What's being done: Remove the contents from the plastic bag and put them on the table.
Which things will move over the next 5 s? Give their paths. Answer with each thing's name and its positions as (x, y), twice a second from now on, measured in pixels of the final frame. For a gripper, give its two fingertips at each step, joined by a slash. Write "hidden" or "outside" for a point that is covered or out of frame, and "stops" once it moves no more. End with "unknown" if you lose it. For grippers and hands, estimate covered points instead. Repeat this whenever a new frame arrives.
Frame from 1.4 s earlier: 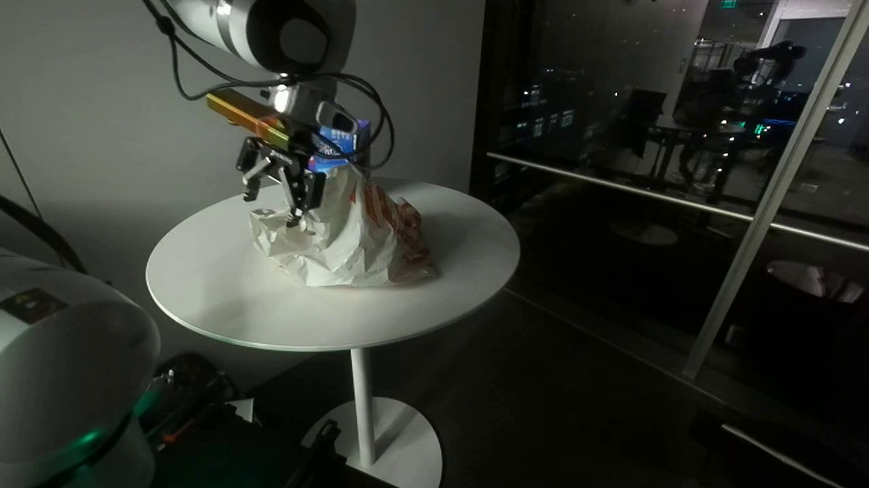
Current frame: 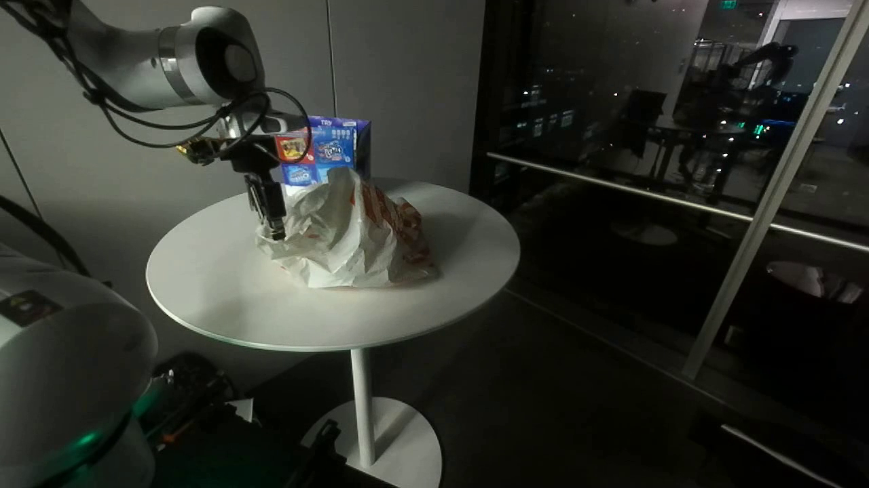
gripper: (281, 237)/(270, 229) (292, 237)/(290, 236) (294, 250)/(293, 250) (332, 257)/(332, 257) (343, 257)/(339, 257) (325, 222)/(305, 219) (315, 232)/(281, 225) (328, 236)/(289, 231) (347, 230)/(309, 234) (358, 231)/(320, 238) (362, 217)/(323, 228)

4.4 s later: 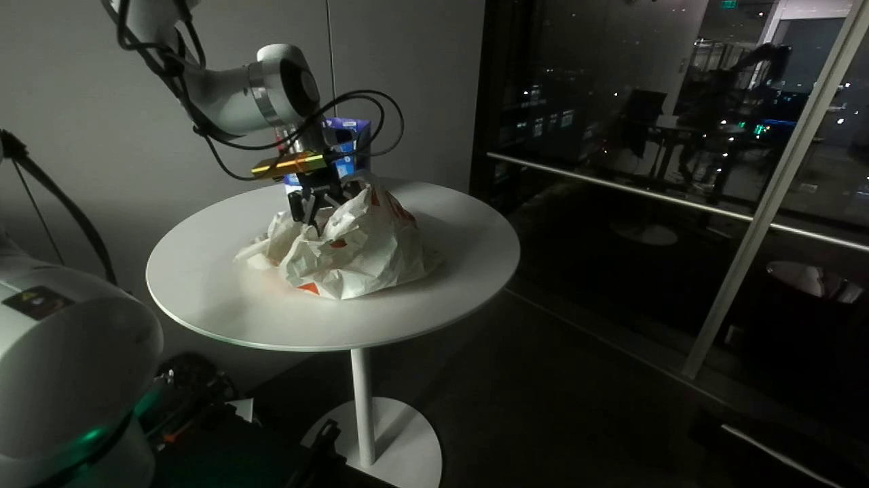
white and red plastic bag: (345, 244) (342, 240) (335, 237) (337, 242) (331, 243) stops
plush carrot toy: hidden hidden hidden hidden hidden hidden hidden hidden (289, 181) (273, 177) (257, 173)
gripper: (358, 232)/(320, 239) (361, 218)/(322, 229) (358, 214)/(320, 225) (356, 235)/(318, 241) (345, 243)/(314, 247) (336, 248)/(324, 249) (325, 248)/(320, 247) (307, 217)/(301, 216) (293, 172)/(286, 173) (247, 128)/(241, 131) (226, 135)/(221, 139)

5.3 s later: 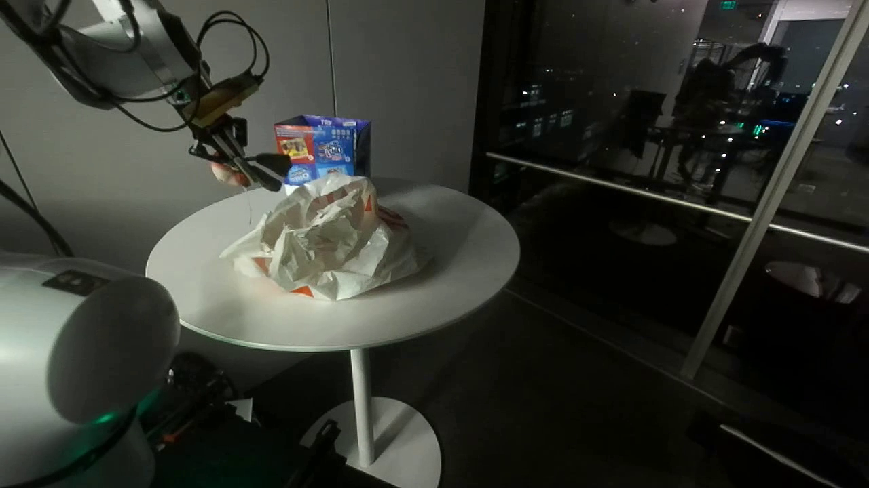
plush carrot toy: (248, 171) (244, 200) (239, 229) stops
gripper: (244, 168)/(240, 172) (252, 171)/(234, 184) (283, 157)/(247, 173) (323, 162)/(279, 175) (320, 210)/(269, 213) (324, 230)/(274, 231) (336, 221)/(292, 227) (335, 222)/(291, 226) (347, 232)/(308, 239) (374, 240)/(343, 253) (380, 232)/(352, 248)

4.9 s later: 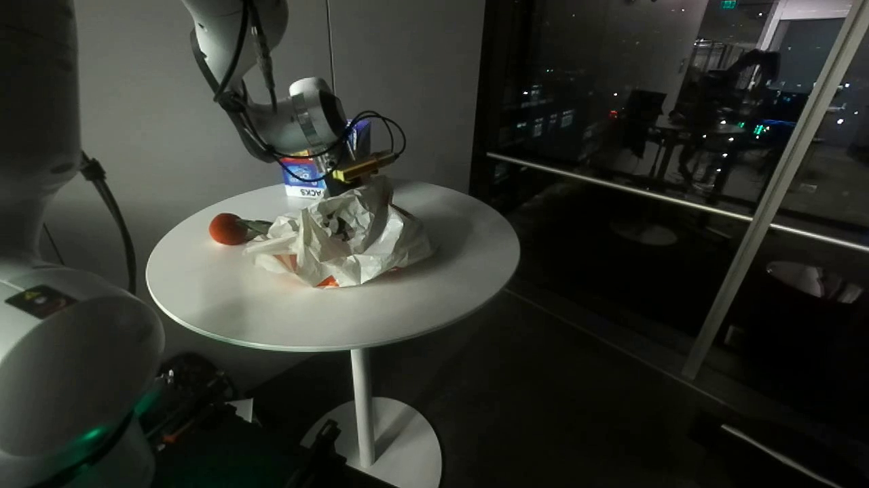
white and red plastic bag: (344, 239) (345, 240) (347, 240) (345, 240) (344, 239) (339, 234) (334, 229) (324, 224) (310, 217) (308, 211) (316, 212)
gripper: (379, 231)/(351, 247) (387, 241)/(359, 257) (386, 243)/(369, 255) (382, 245)/(378, 248) (379, 243)/(374, 245) (368, 217)/(363, 219) (347, 204)/(342, 205) (320, 208)/(315, 208) (293, 184)/(287, 183) (317, 179)/(312, 180) (334, 183)/(329, 184)

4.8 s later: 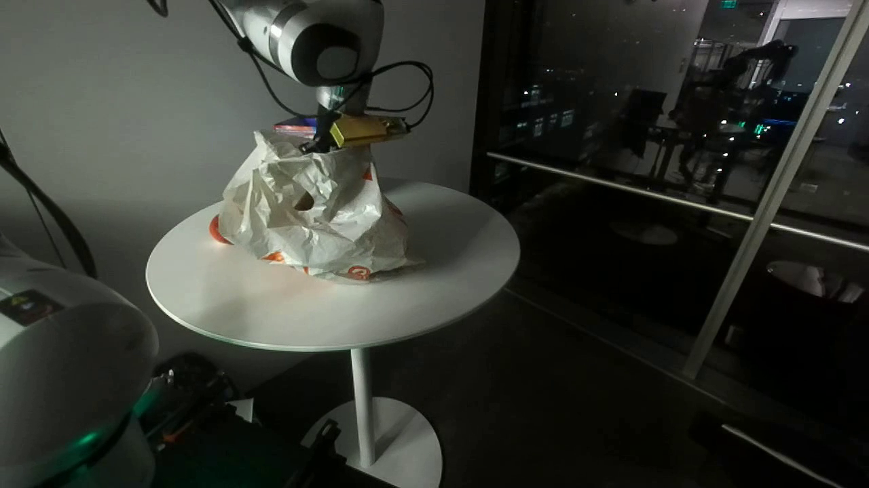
white and red plastic bag: (314, 211) (319, 213) (324, 216) (301, 227) (274, 256) (275, 258) (274, 248) (278, 248) stops
brown plush animal: hidden hidden hidden (287, 166) (231, 201) (237, 197) (231, 176) (250, 162) (270, 148) (264, 117) (268, 153)
gripper: (331, 184)/(325, 186) (345, 181)/(339, 183) (347, 157)/(341, 160) (305, 154)/(298, 158) (256, 204)/(248, 206) (264, 213)/(257, 213) (255, 176)/(249, 174) (259, 126)/(252, 126) (274, 128)/(269, 130) (261, 93)/(257, 97) (277, 135)/(274, 140)

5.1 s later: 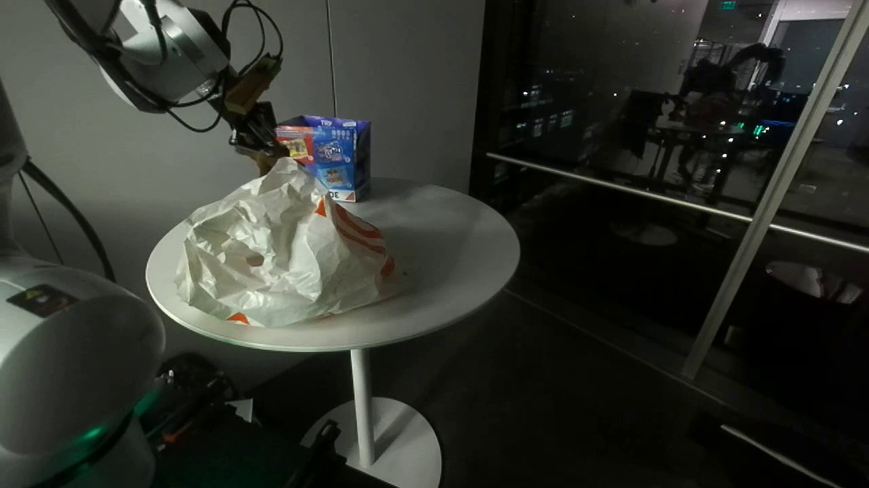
brown plush animal: (269, 164) hidden hidden hidden hidden hidden hidden hidden hidden hidden (250, 216)
gripper: (278, 148)/(274, 154) (288, 152)/(272, 170) (311, 136)/(281, 155) (299, 142)/(255, 153) (298, 158)/(251, 164) (282, 171)/(235, 179) (256, 198)/(206, 211) (268, 220)/(226, 234) (252, 227)/(203, 230) (284, 242)/(241, 248) (314, 249)/(271, 259)

